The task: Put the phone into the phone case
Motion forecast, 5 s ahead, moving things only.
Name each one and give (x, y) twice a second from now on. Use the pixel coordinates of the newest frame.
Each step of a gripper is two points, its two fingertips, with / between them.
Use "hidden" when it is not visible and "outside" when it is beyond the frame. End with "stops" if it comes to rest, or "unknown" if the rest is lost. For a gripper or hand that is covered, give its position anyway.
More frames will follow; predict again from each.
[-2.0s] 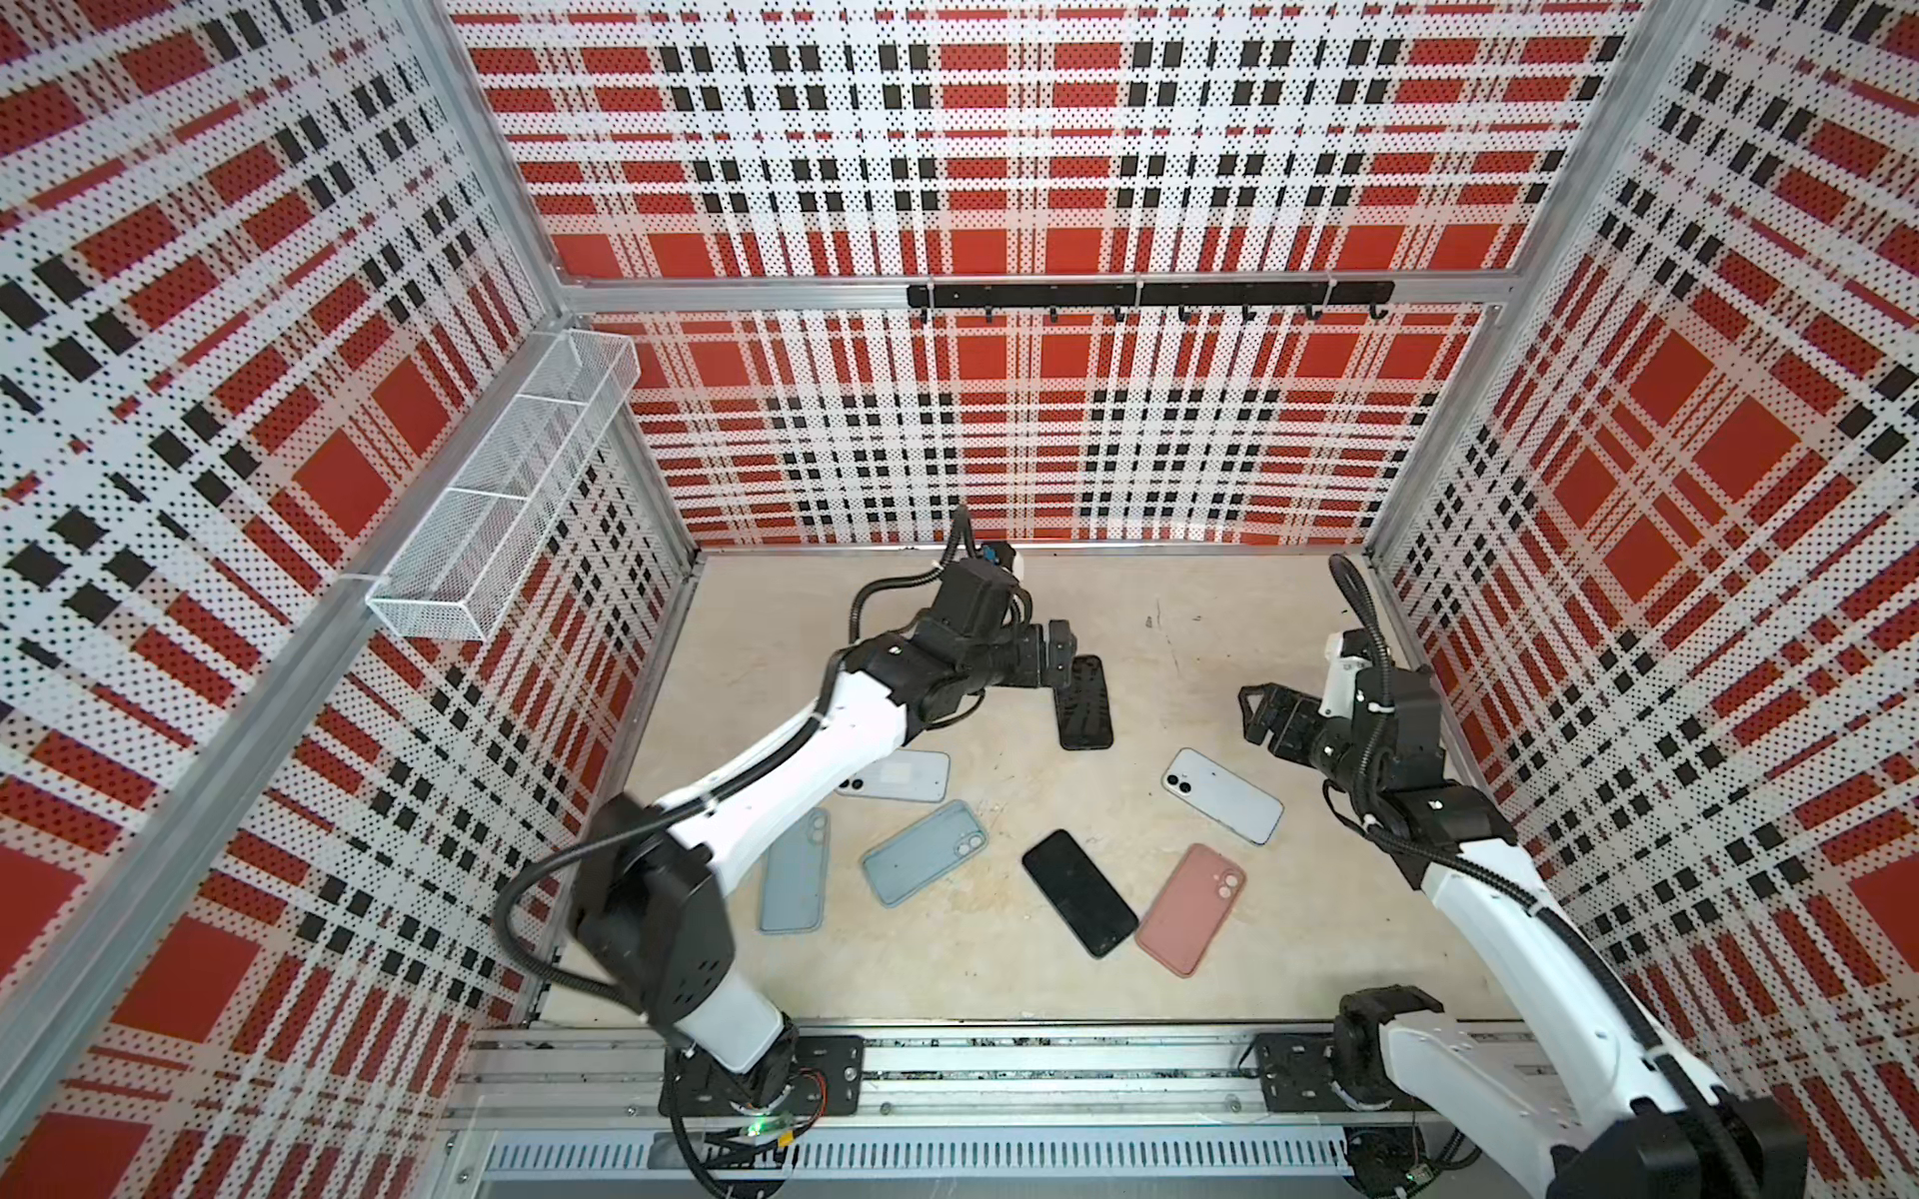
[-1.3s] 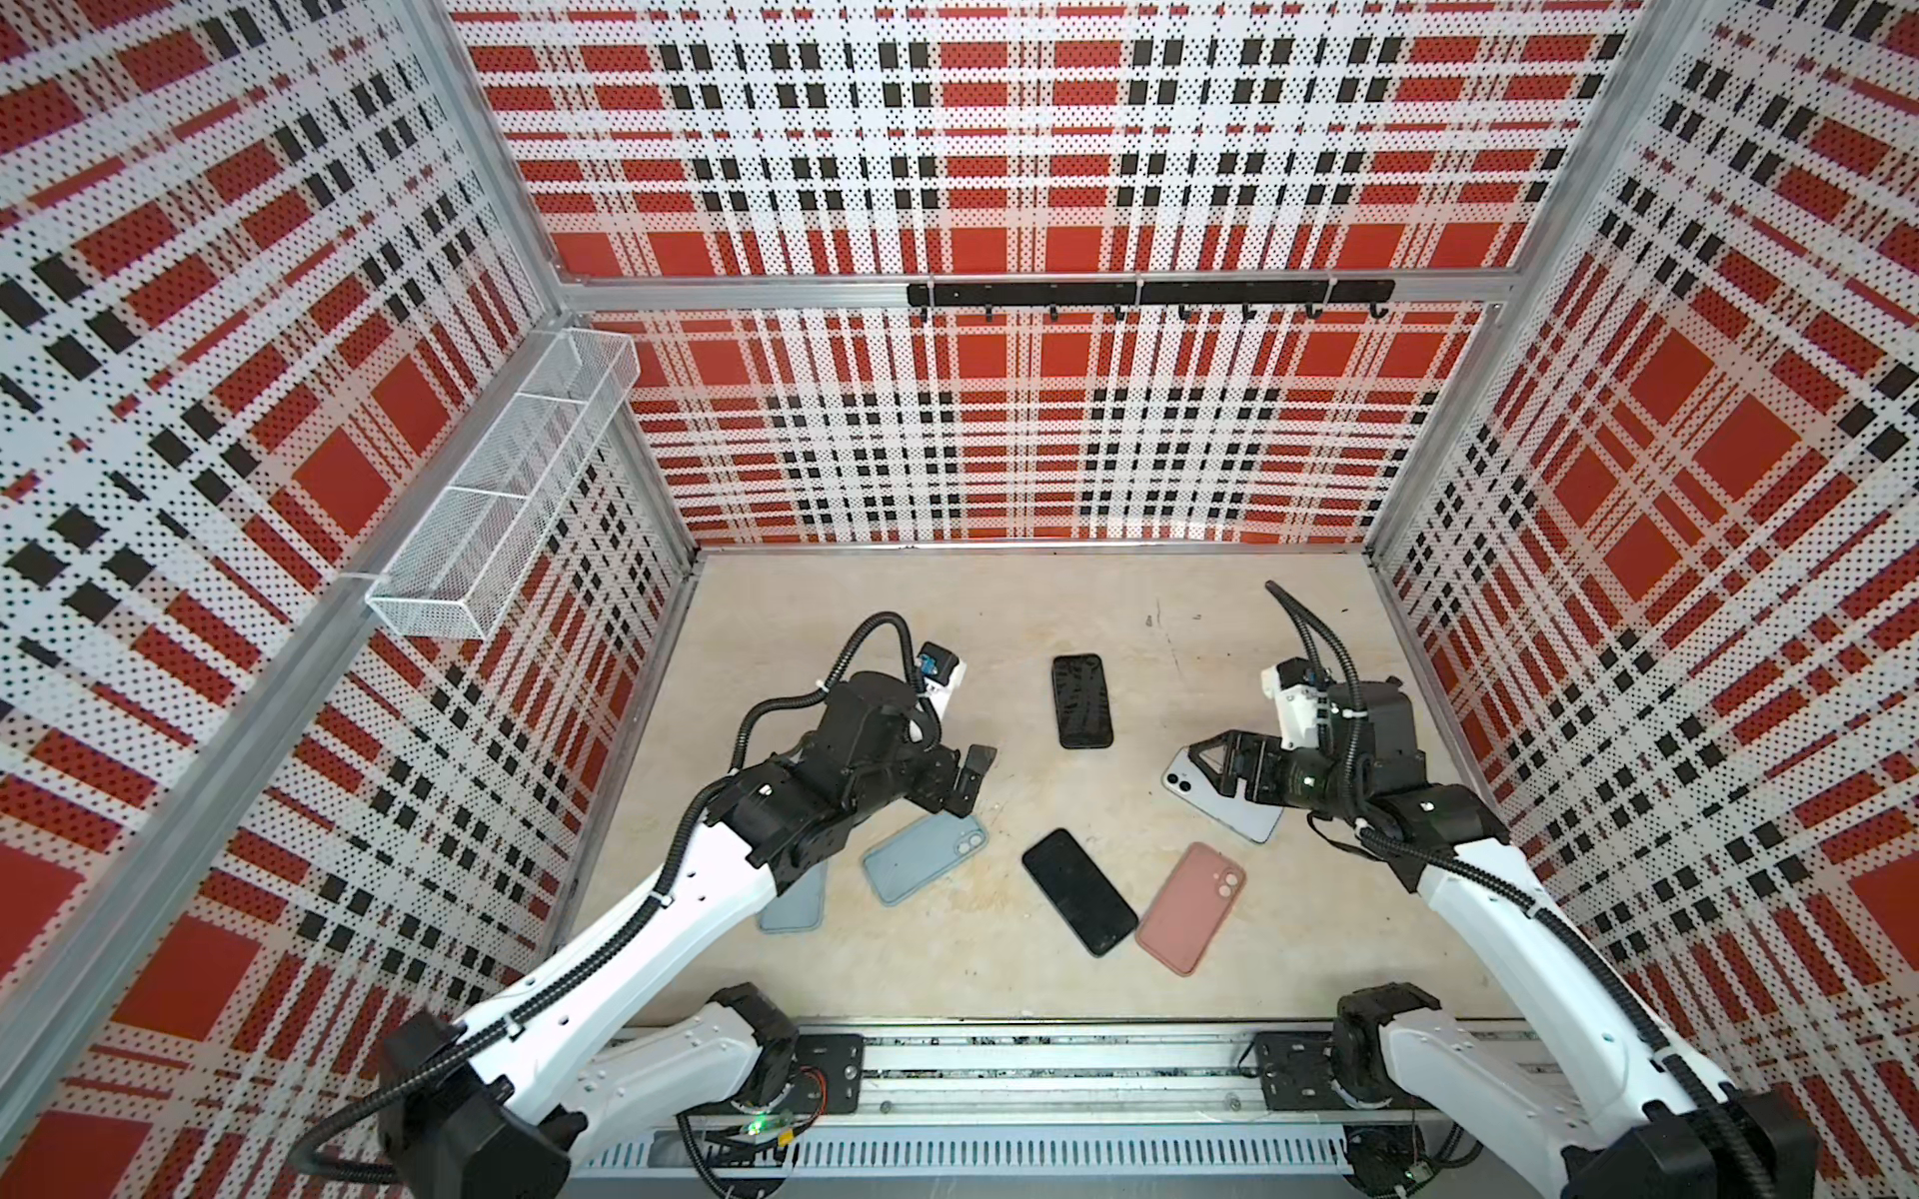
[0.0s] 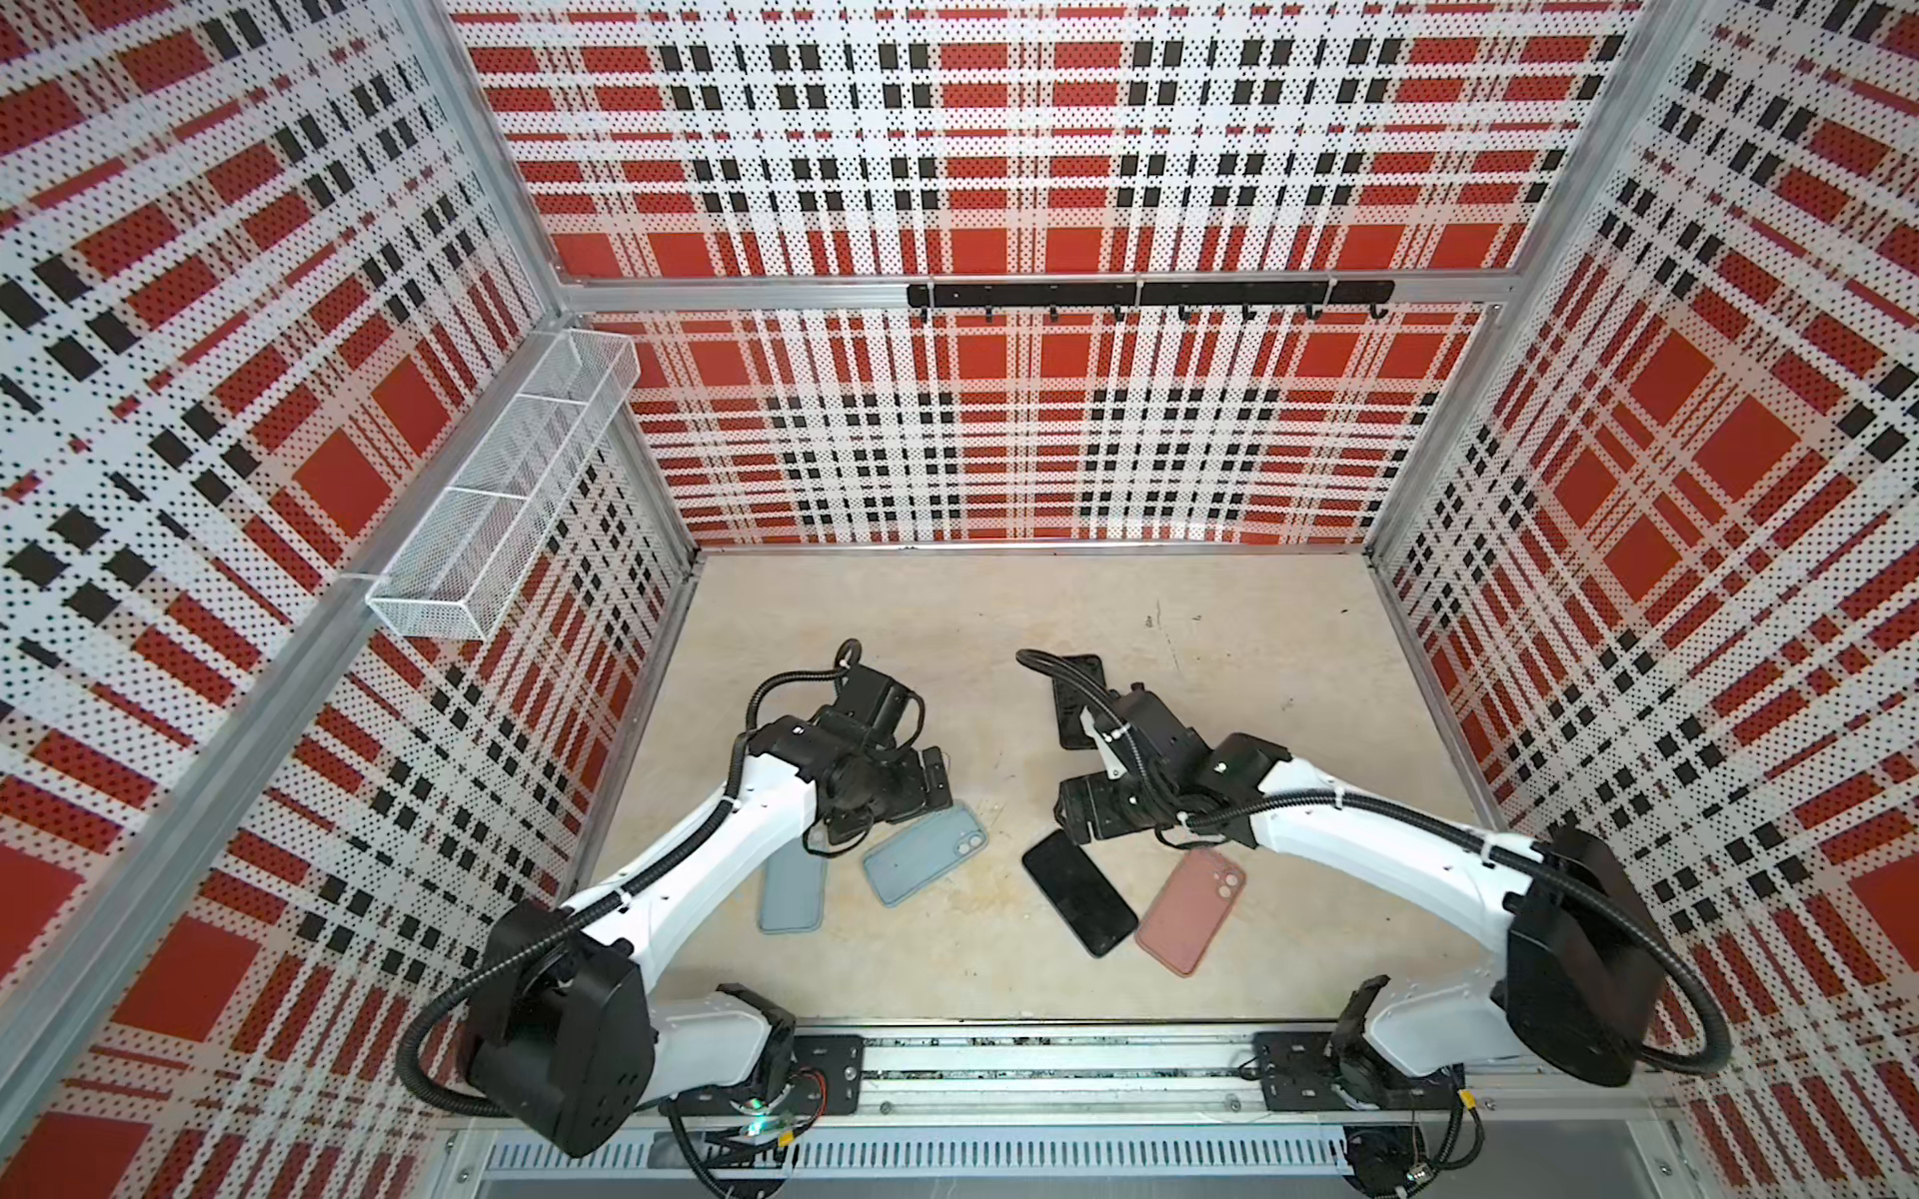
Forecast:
white phone with black screen: hidden (891, 773) (891, 773) (891, 773) (891, 773) (891, 776) (900, 771) (909, 766) (917, 761) (930, 753) (949, 732)
robot's left gripper: (872, 819)/(943, 794) (849, 817)/(896, 756) (881, 790)/(909, 724) (891, 796)/(919, 734) (897, 811)/(920, 753) (900, 808)/(918, 764) (913, 795)/(933, 751) (927, 781)/(947, 736) stops
robot's right gripper: (1060, 813)/(1121, 798) (1034, 793)/(1093, 779) (1036, 792)/(1096, 773) (1047, 793)/(1107, 777) (1049, 792)/(1109, 776) (1057, 786)/(1117, 772) (1026, 786)/(1080, 774) (984, 780)/(1026, 782) (950, 754)/(976, 761) (946, 765)/(955, 769) (950, 757)/(952, 758)

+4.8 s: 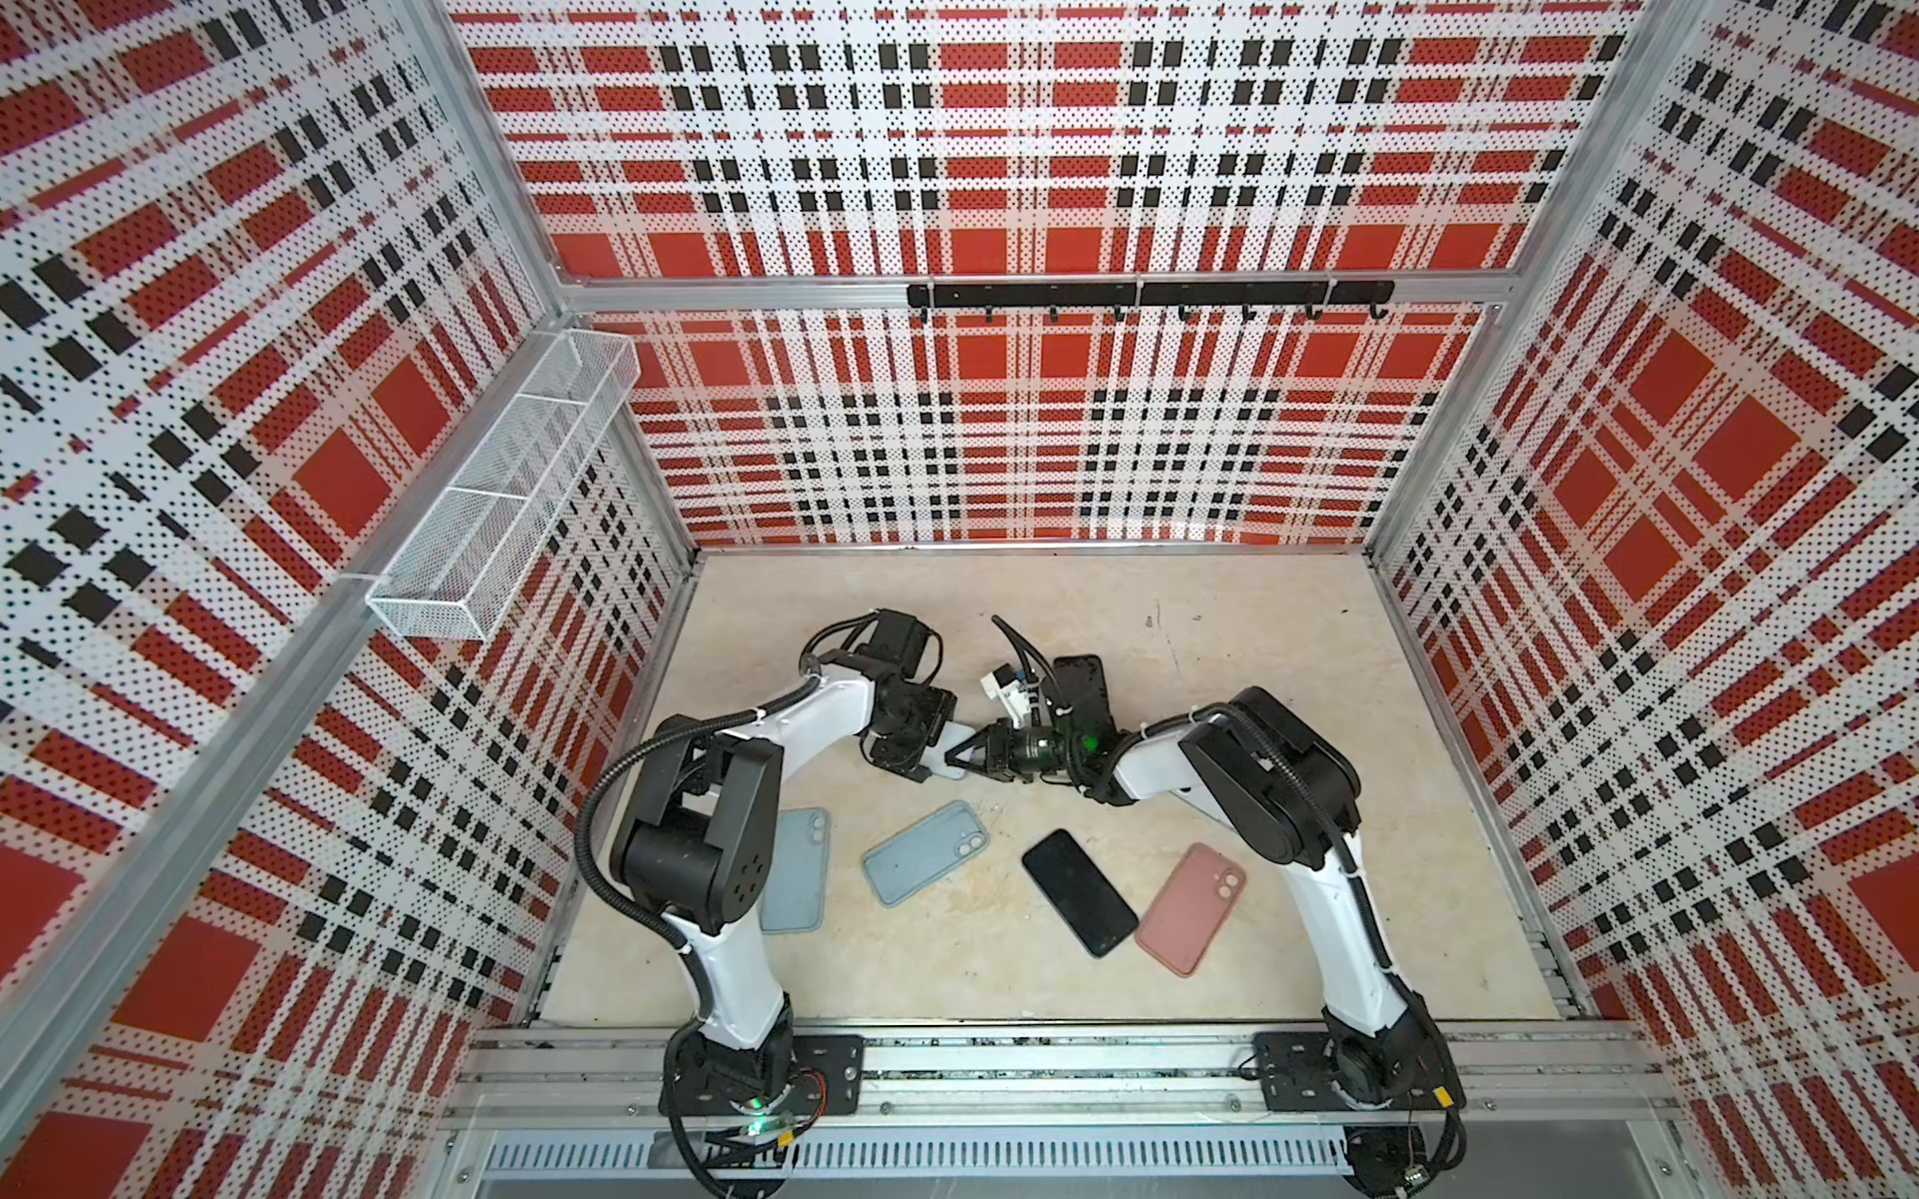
white phone with black screen: (939, 740) (965, 719) (1019, 686) (1040, 713) (1045, 727) (1032, 725) (1025, 714) (1017, 685) (1011, 638) (1024, 610) (1035, 588)
robot's left gripper: (932, 770)/(950, 724) (915, 709)/(951, 644) (908, 698)/(943, 643) (953, 751)/(979, 700) (990, 727)/(1004, 686) (1006, 727)/(1014, 701) (1013, 718)/(1015, 712) (1006, 710)/(1008, 704) (982, 623)/(984, 618) (992, 564)/(992, 561) (1002, 571)/(1002, 568)
robot's right gripper: (948, 758)/(949, 759) (986, 736)/(989, 736) (1054, 723)/(1058, 720) (1095, 742)/(1099, 738) (1083, 753)/(1086, 749) (1069, 756)/(1071, 751) (1066, 755)/(1068, 750) (1063, 764)/(1076, 735) (1100, 756)/(1154, 704) (1145, 649)/(1145, 669) (1102, 602)/(1088, 625)

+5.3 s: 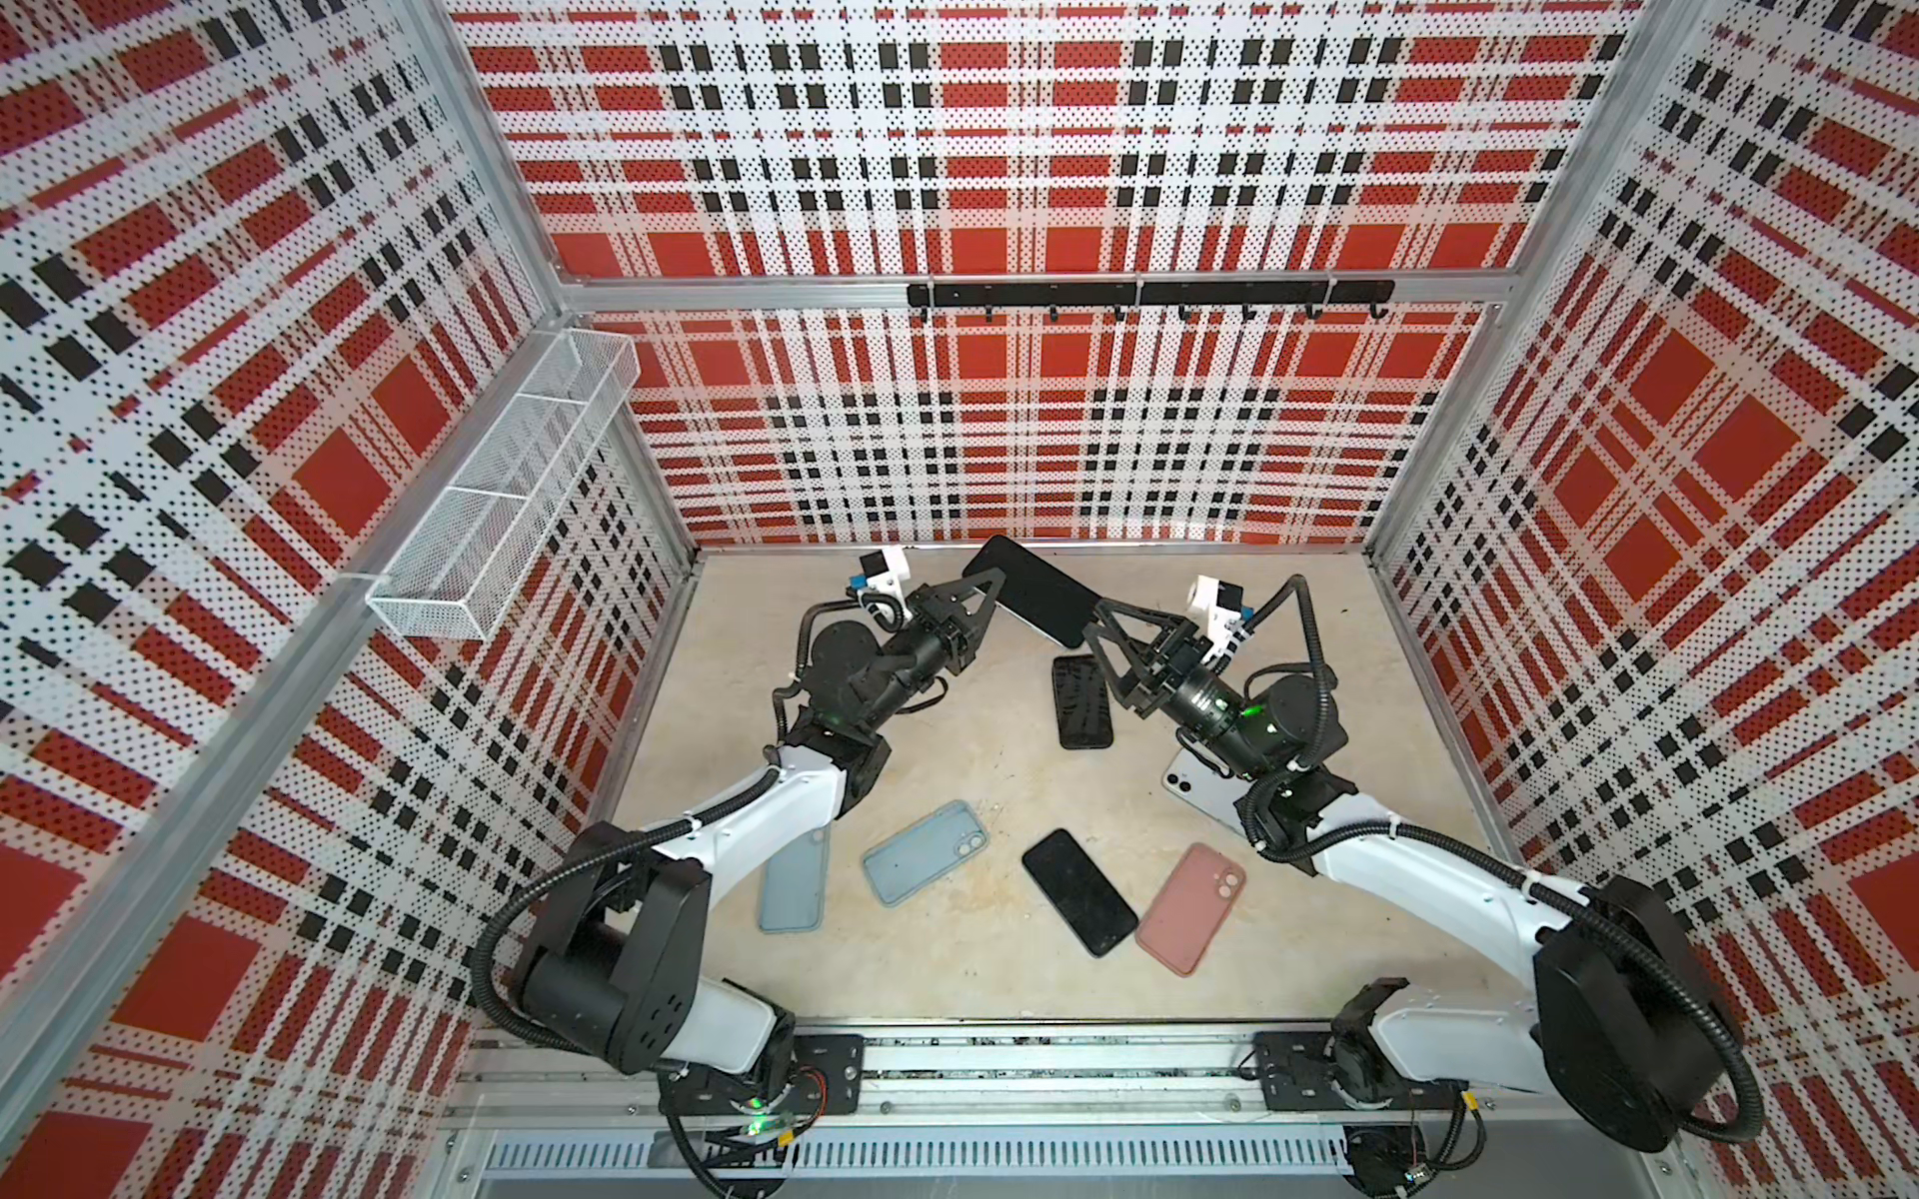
white phone with black screen: (1035, 591) (1037, 587) (1043, 585) (1061, 590) (1158, 636) (1183, 673) (1184, 704) (1184, 710) (1190, 713) (1196, 713) (1220, 707)
light blue phone case: (924, 851) (924, 851) (924, 851) (924, 851) (924, 851) (924, 851) (924, 851) (924, 851) (917, 851) (924, 779) (954, 784)
robot's left gripper: (1000, 577)/(1000, 574) (1002, 574)/(1002, 571) (1008, 573)/(1008, 570) (1007, 581)/(1005, 562) (910, 633)/(944, 618) (920, 843)/(965, 820) (912, 858)/(938, 807) (890, 847)/(899, 801) (911, 829)/(912, 824) (933, 747)/(933, 747) (1027, 742)/(1027, 742)
robot's right gripper: (1102, 604)/(1089, 627) (1093, 606)/(1088, 626) (1054, 603)/(1052, 608) (1062, 608)/(1062, 609) (1173, 646)/(1174, 647) (1193, 707)/(1195, 708) (1194, 723)/(1197, 723) (1193, 728)/(1195, 729) (1199, 730)/(1201, 731) (1205, 733)/(1207, 734) (1232, 724)/(1235, 724)

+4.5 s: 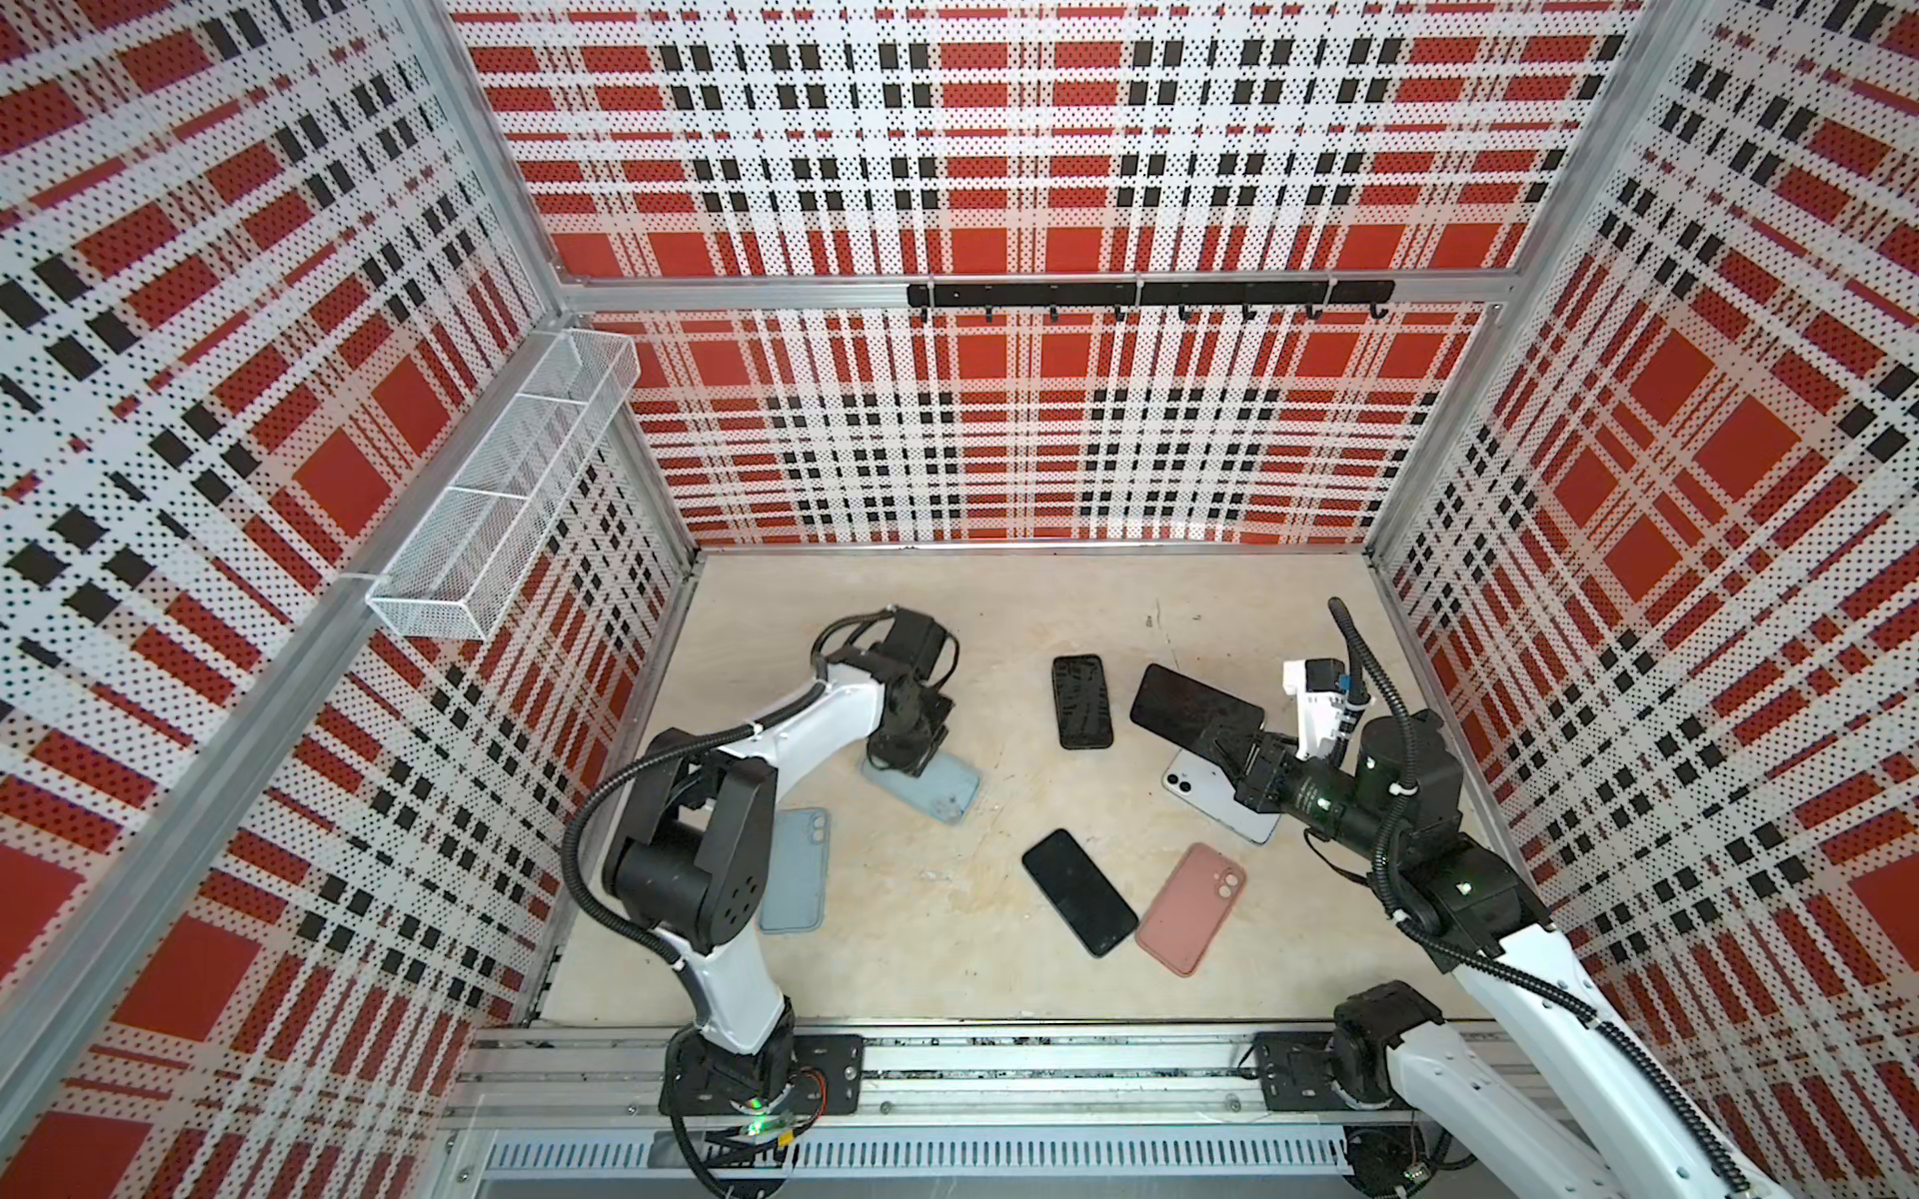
white phone with black screen: (1196, 713) (1220, 707) (1234, 702) (1210, 707) (1186, 711) (1168, 713) (1157, 713) (1123, 730) (1073, 744) (1020, 756) (993, 761)
light blue phone case: (924, 779) (954, 784) (978, 788) (980, 784) stops
robot's left gripper: (933, 747)/(933, 747) (1027, 742)/(1027, 742) (995, 785)/(1004, 797) (913, 701)/(951, 709) (914, 833)/(940, 819) (935, 813)/(951, 804) (936, 791)/(936, 791) (932, 774)/(932, 774) (893, 735)/(938, 722) (891, 767)/(937, 724) (924, 782)/(969, 739)
robot's right gripper: (1205, 733)/(1207, 734) (1232, 724)/(1235, 724) (1246, 721)/(1249, 721) (1211, 726)/(1214, 727) (1181, 723)/(1184, 723) (1184, 723)/(1186, 724) (1175, 725)/(1177, 725) (1134, 742)/(1136, 743) (1076, 763)/(1078, 763) (1007, 767)/(1009, 769) (1000, 769)/(1002, 771)

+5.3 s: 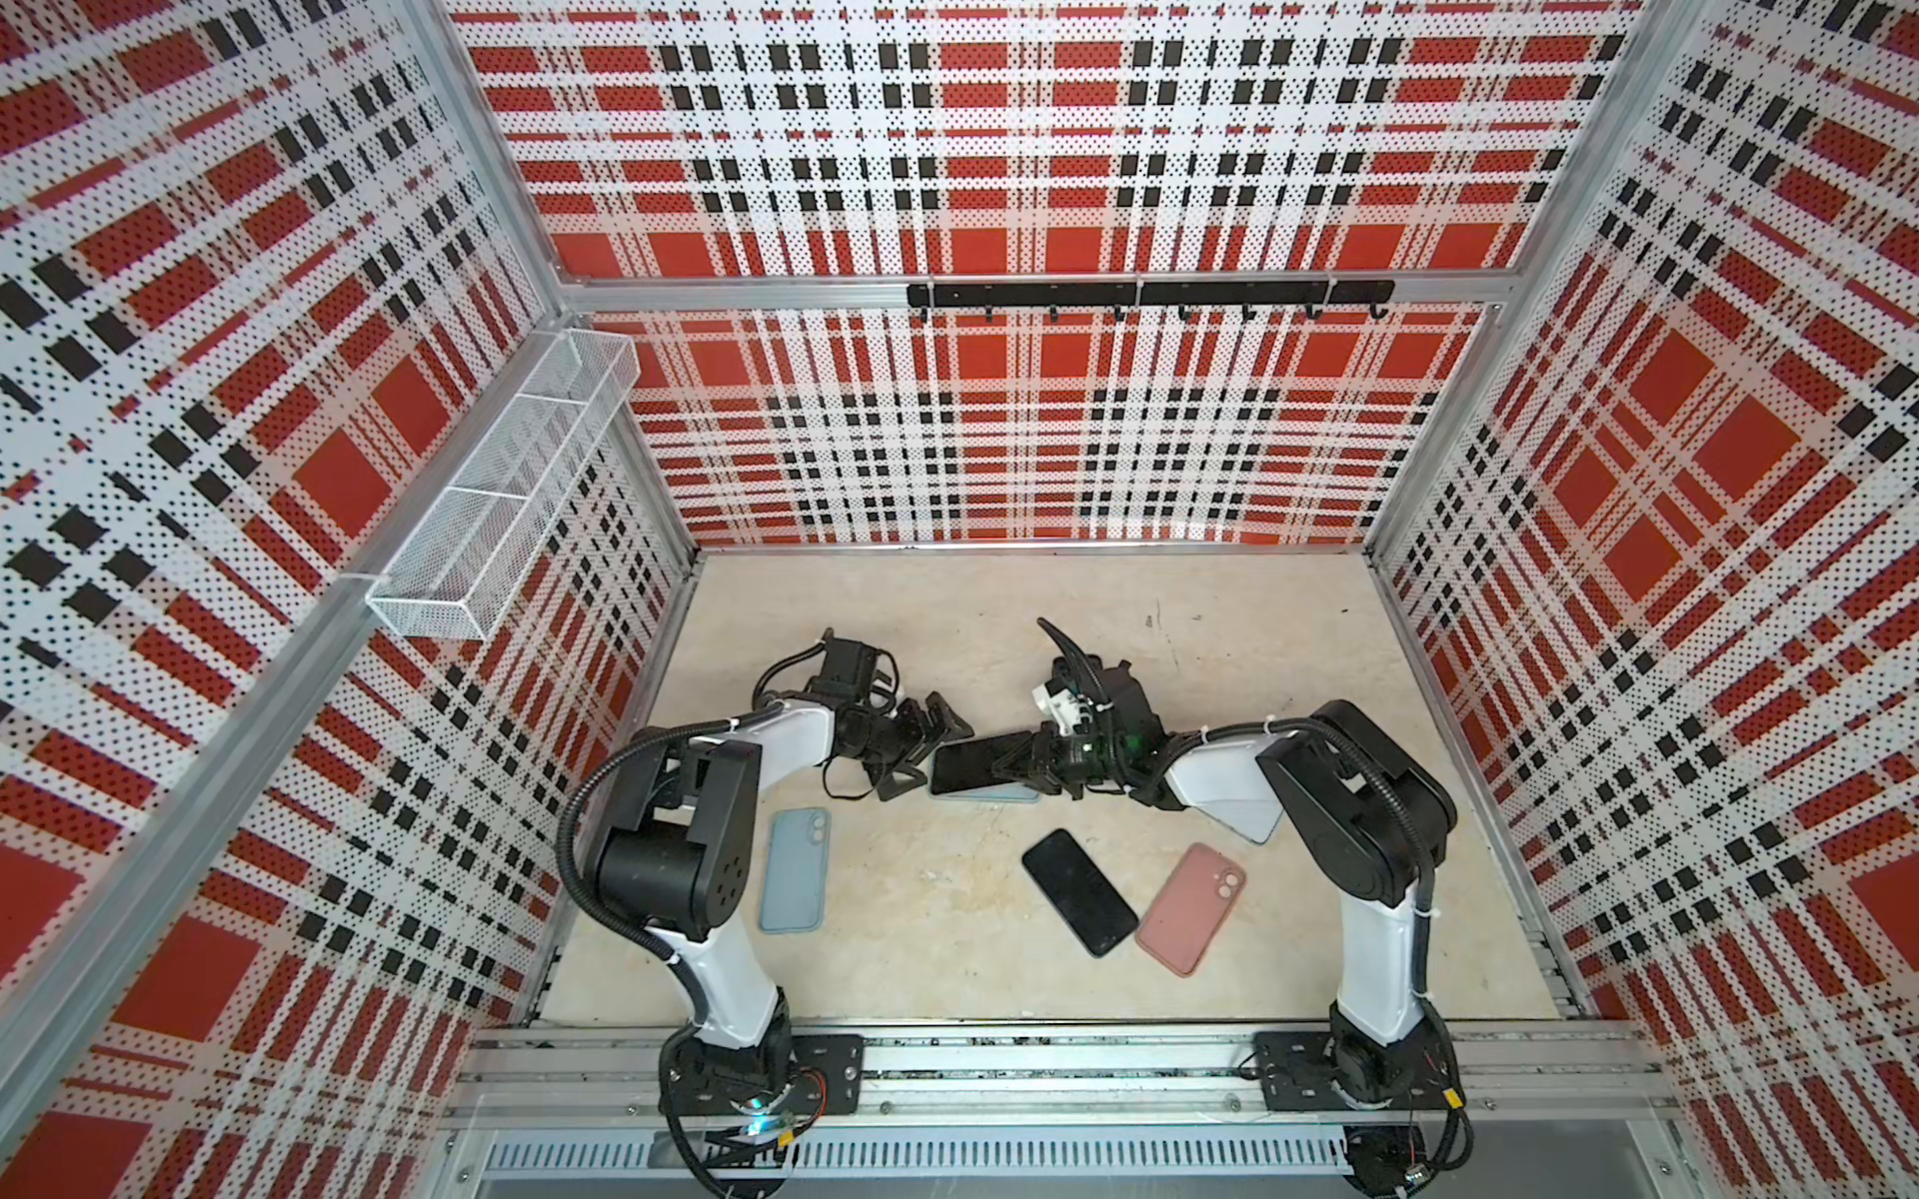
robot's right gripper: (995, 770)/(997, 772) (997, 775)/(998, 777) (1000, 776)/(1008, 780) (1012, 776)/(1033, 780) (1014, 775)/(1045, 780) (1015, 775)/(1041, 778) (1019, 782)/(1036, 784) (1023, 791)/(1050, 794) (1027, 772)/(1057, 773) stops

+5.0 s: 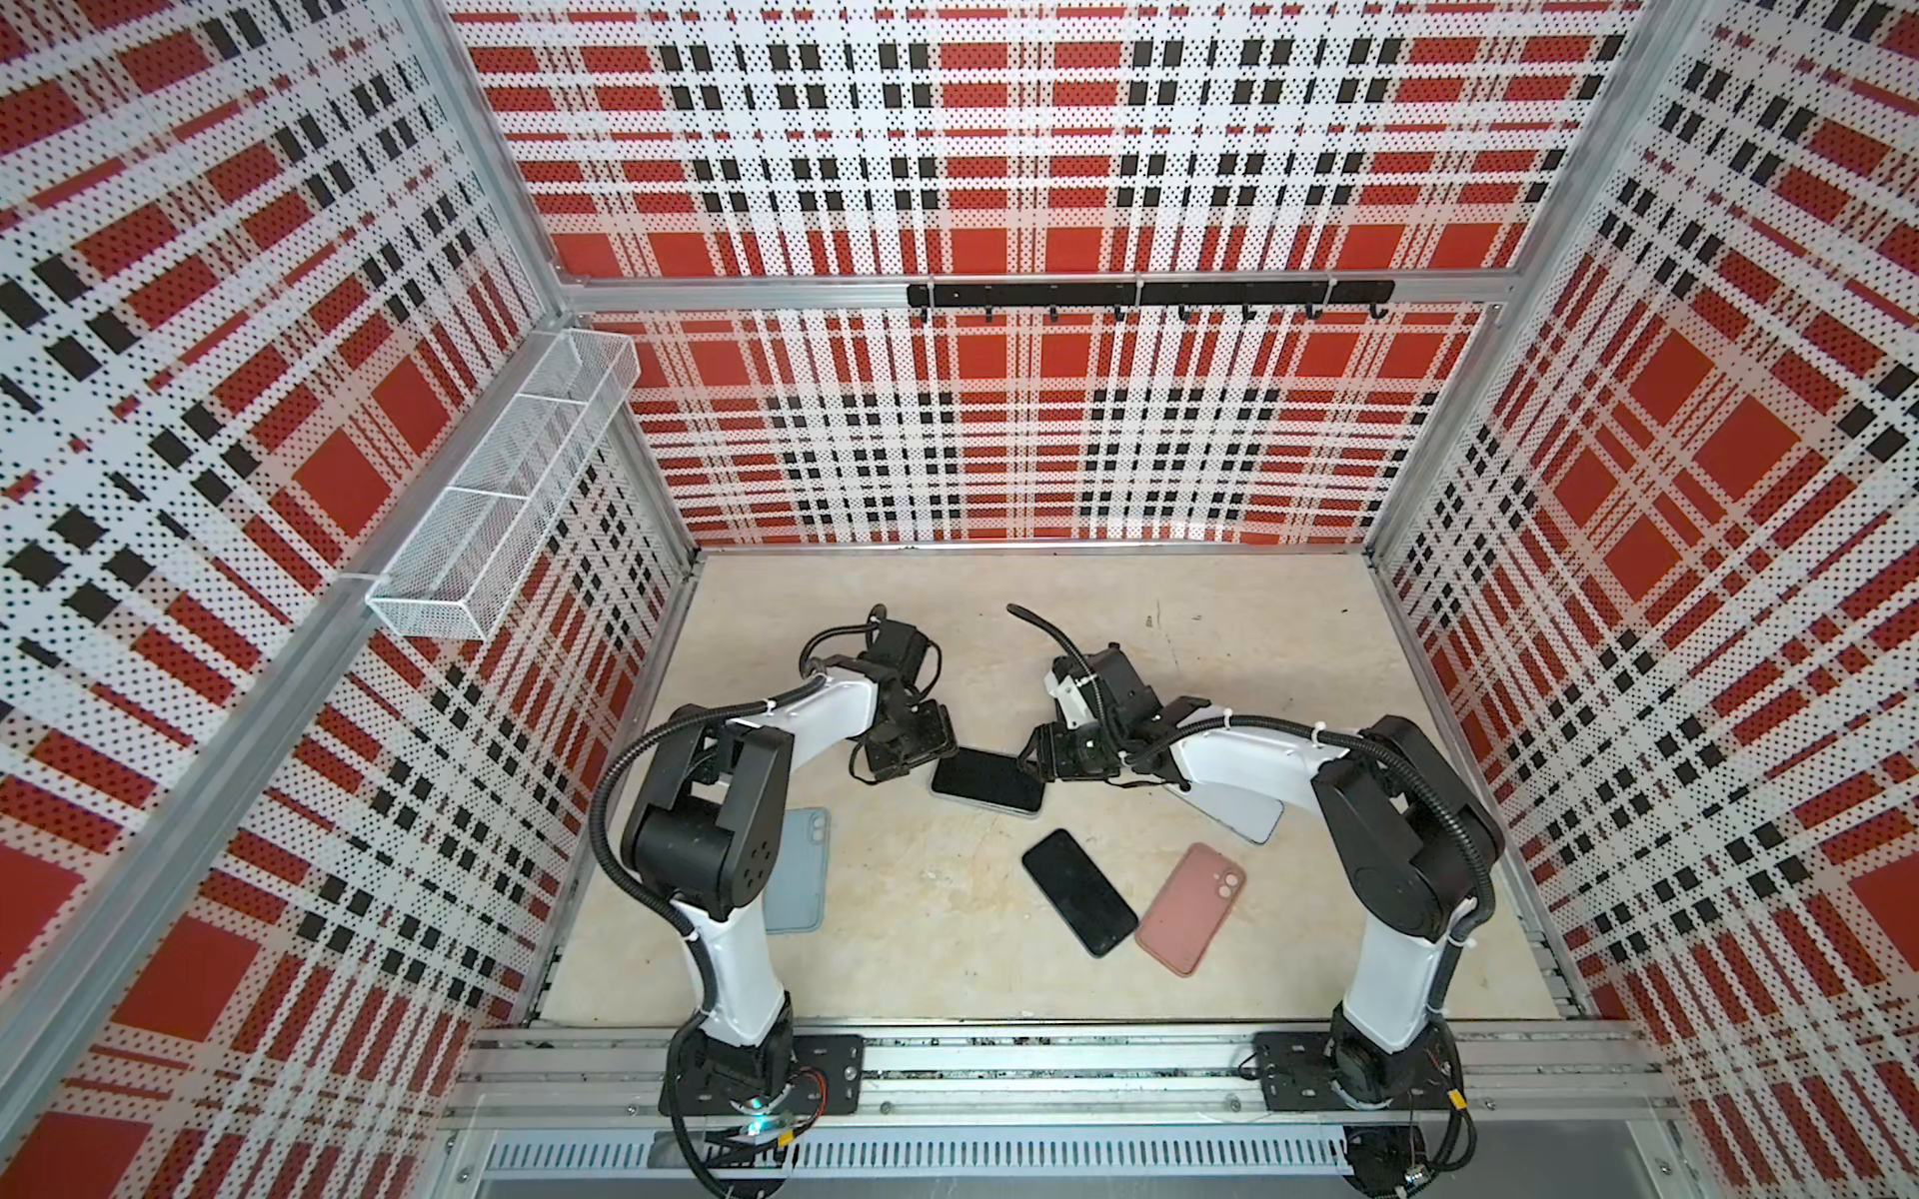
robot's left gripper: (911, 770)/(953, 754) (921, 772)/(952, 766) (935, 774)/(955, 766) (934, 780)/(965, 765) (933, 778)/(963, 761) (929, 776)/(960, 758) (934, 779)/(964, 761) (936, 781)/(966, 762) (935, 782)/(965, 761) (948, 791)/(983, 766) (967, 794)/(994, 774)

